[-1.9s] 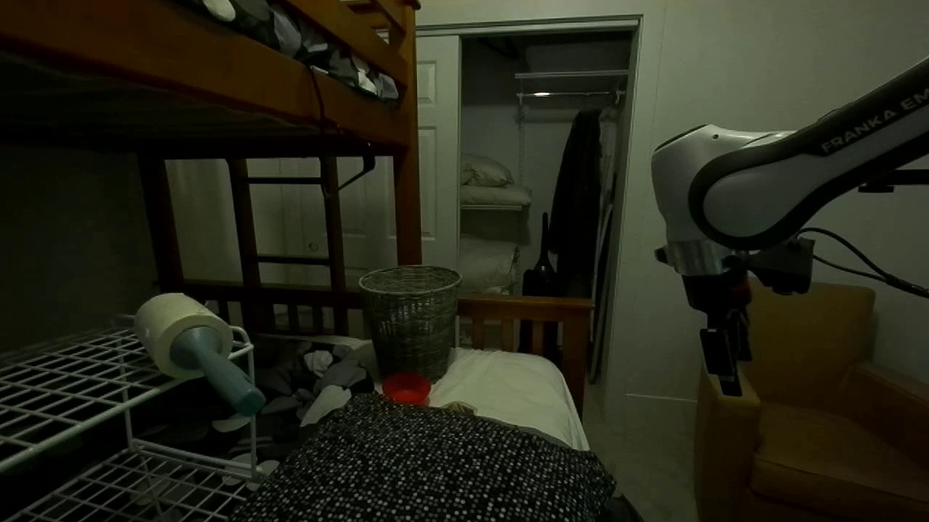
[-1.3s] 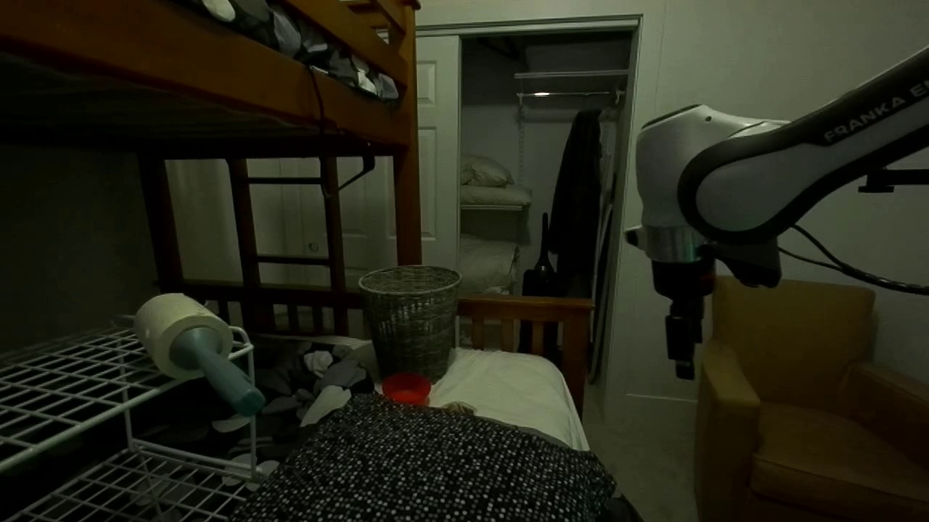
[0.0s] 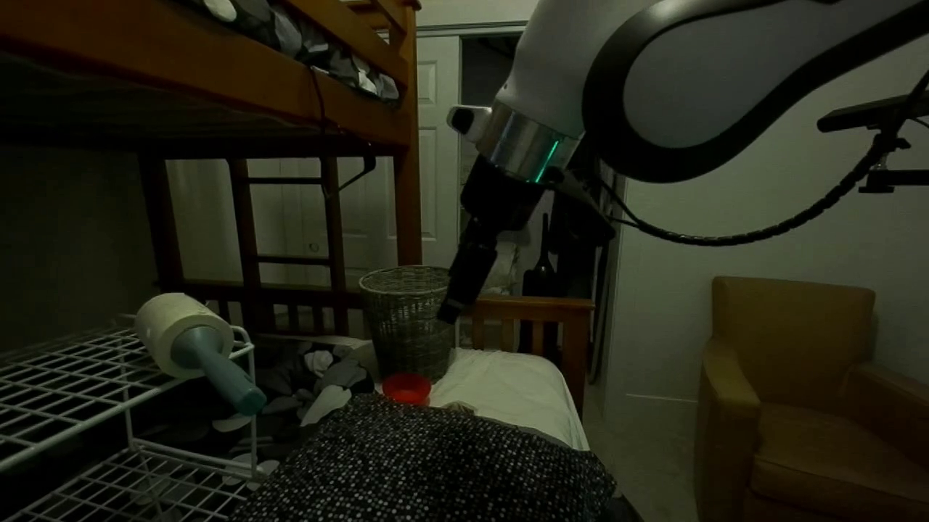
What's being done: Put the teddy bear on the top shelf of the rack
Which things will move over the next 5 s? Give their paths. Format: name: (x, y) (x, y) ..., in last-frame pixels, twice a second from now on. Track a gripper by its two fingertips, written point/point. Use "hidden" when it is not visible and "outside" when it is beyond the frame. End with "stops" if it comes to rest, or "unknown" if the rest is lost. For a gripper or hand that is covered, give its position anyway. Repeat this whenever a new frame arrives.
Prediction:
gripper: (455, 277)/(448, 318) (314, 279)/(302, 334) (213, 209)/(222, 270) (169, 341)/(219, 416) (156, 362)/(209, 438) (153, 389)/(210, 472) (143, 471)/outside outside outside outside outside

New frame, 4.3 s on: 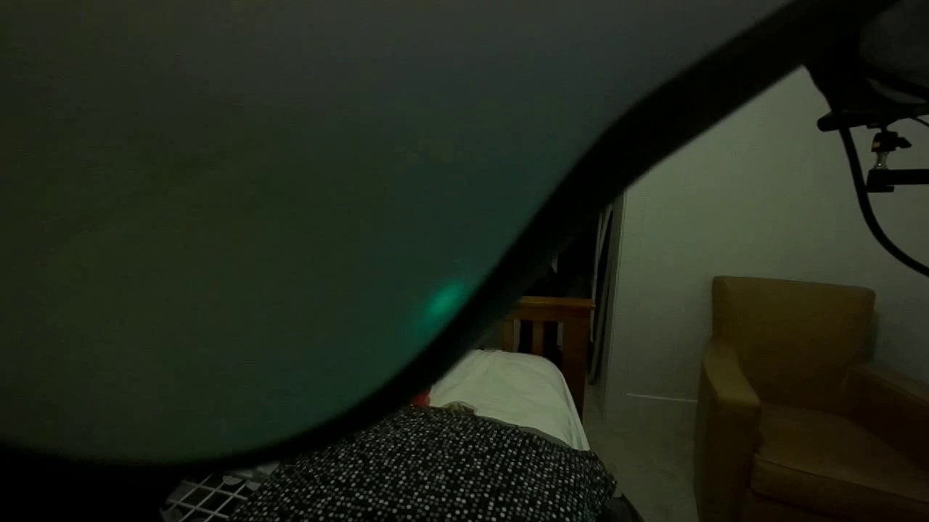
white teddy bear: hidden hidden hidden hidden hidden hidden hidden (239, 519) (210, 497) (114, 449) (24, 420)
lint roller with teal handle: hidden hidden hidden hidden (196, 349) hidden hidden (196, 349) (196, 349) (158, 344) (112, 341)
gripper: outside outside outside outside outside outside outside outside (306, 444)/(311, 457) (145, 383)/(146, 395) outside

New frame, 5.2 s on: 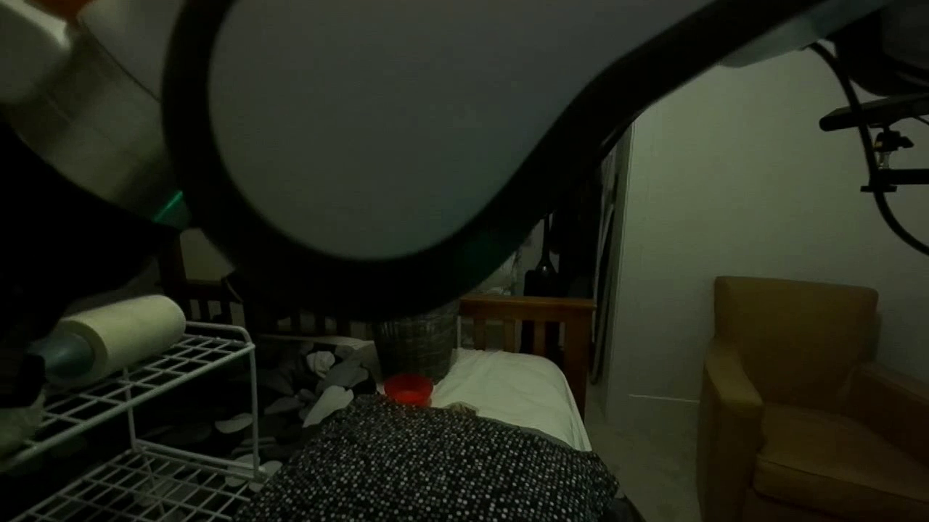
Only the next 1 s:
white teddy bear: (4, 425) (14, 396) (9, 419)
lint roller with teal handle: (96, 344) (73, 337) (44, 332)

